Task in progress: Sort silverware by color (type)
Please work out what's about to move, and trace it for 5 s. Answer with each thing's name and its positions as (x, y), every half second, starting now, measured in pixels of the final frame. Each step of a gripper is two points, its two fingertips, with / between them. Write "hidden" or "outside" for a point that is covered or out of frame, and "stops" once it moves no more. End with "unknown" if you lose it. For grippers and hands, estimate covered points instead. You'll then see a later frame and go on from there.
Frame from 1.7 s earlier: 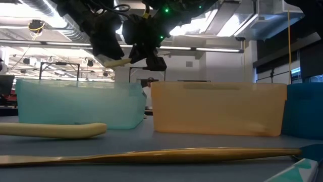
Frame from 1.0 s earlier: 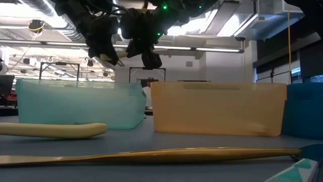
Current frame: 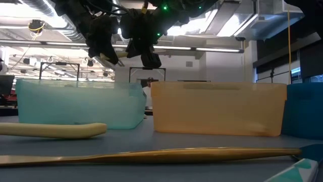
cream-handled utensil: (133, 54) (132, 50) (134, 45) (138, 40) (137, 33) (136, 30) (139, 22) (141, 15) (143, 10) stops
robot's left gripper: (117, 63)/(117, 62) (118, 63)/(119, 61) (120, 62)/(121, 61) (130, 51)/(131, 51) (136, 41)/(137, 40) (137, 38)/(139, 37) (140, 32)/(142, 30) (145, 22)/(146, 21) (147, 18)/(148, 16) stops
robot's right gripper: (129, 56)/(128, 53) (130, 58)/(130, 49) (139, 48)/(141, 41) (172, 40)/(174, 37) (186, 42)/(191, 41) (159, 23)/(166, 29) (154, 12)/(159, 20) (149, 6)/(153, 15) outside/(151, 7) outside/(150, 5) (147, 0)/(148, 1)

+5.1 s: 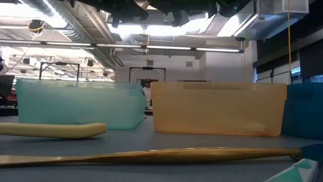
cream-handled utensil: (143, 9) (143, 9) (148, 9) (170, 8) (204, 19) (251, 49) (279, 67) hidden hidden hidden hidden
robot's left gripper: (147, 18)/(148, 16) (146, 19)/(148, 16) (145, 23)/(148, 18) (144, 26)/(147, 22) (143, 29)/(146, 25) stops
robot's right gripper: outside/(148, 1) (147, 1)/(147, 1) (150, 4)/(150, 4) (170, 2)/(170, 2) (202, 21)/(202, 21) (243, 41)/(243, 42) (295, 86)/(296, 86) (321, 111)/(321, 111) outside outside (320, 117)/(322, 118)

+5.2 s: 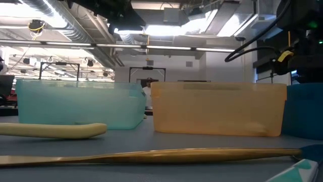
robot's left gripper: (143, 29)/(146, 25) (148, 16)/(148, 8) (128, 17)/(124, 6) outside (25, 34)/outside (27, 55)/outside (26, 63)/(7, 43) (1, 105)/outside outside outside outside
robot's right gripper: (317, 117)/(321, 117) (317, 117)/(321, 117) (317, 117)/(321, 117) (317, 117)/(321, 117) (293, 93)/(296, 96) (254, 56)/(255, 61) (228, 25)/(226, 32) (224, 19)/(221, 25) stops

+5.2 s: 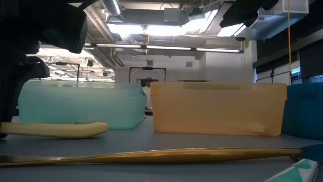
cream-handled knife: (16, 129) (12, 126) (26, 95) (80, 34) (116, 38) (129, 39) (145, 36) (153, 30) (157, 28) (162, 28) (169, 24)
robot's left gripper: outside outside outside (79, 39)/(76, 37) (119, 44)/(117, 45) (134, 43)/(132, 44) (144, 38)/(142, 41) (154, 32)/(152, 34) (157, 30)/(156, 32) (162, 30)/(160, 32) (168, 26)/(166, 29)
robot's right gripper: (224, 19)/(221, 25) (224, 19)/(221, 25) (223, 18)/(221, 25) (223, 18)/(221, 25) outside/(208, 1) outside outside/(175, 6) (169, 12)/(171, 21) (168, 15)/(171, 24) (169, 15)/(171, 24) (171, 21)/(173, 29)

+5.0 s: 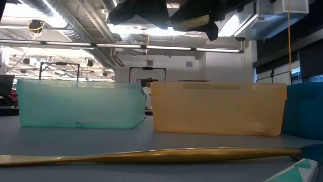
cream-handled knife: (169, 24) (171, 23) (171, 24) (172, 23) (172, 22) (180, 16) (193, 5) (213, 12) (231, 18) (249, 26) (272, 49)
robot's left gripper: (168, 26)/(166, 29) (170, 25)/(168, 27) (170, 24)/(168, 27) (171, 24)/(168, 29) (175, 20)/(170, 28) (166, 2)/(163, 9) outside (95, 15)/(93, 16) (94, 36)/(93, 36) (95, 46)/(95, 46) (95, 48)/(96, 47)
robot's right gripper: (171, 21)/(173, 29) (172, 18)/(173, 27) (173, 23)/(173, 25) (172, 21)/(172, 22) (172, 24)/(173, 24) (180, 23)/(180, 24) (196, 6)/(196, 7) (214, 7)/(215, 8) (227, 20)/(228, 22) (253, 17)/(253, 19) (297, 45)/(298, 46)

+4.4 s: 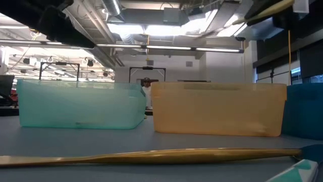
cream-handled knife: (244, 21) (267, 44) (290, 67) hidden hidden hidden hidden hidden hidden hidden hidden
robot's left gripper: (95, 46)/(94, 46) (95, 47)/(95, 47) (96, 50)/(97, 50) (97, 52)/(99, 52) stops
robot's right gripper: (247, 20)/(248, 21) (287, 40)/(287, 41) (315, 66)/(316, 67) (322, 91)/outside outside outside outside outside outside (320, 17)/(321, 22) outside

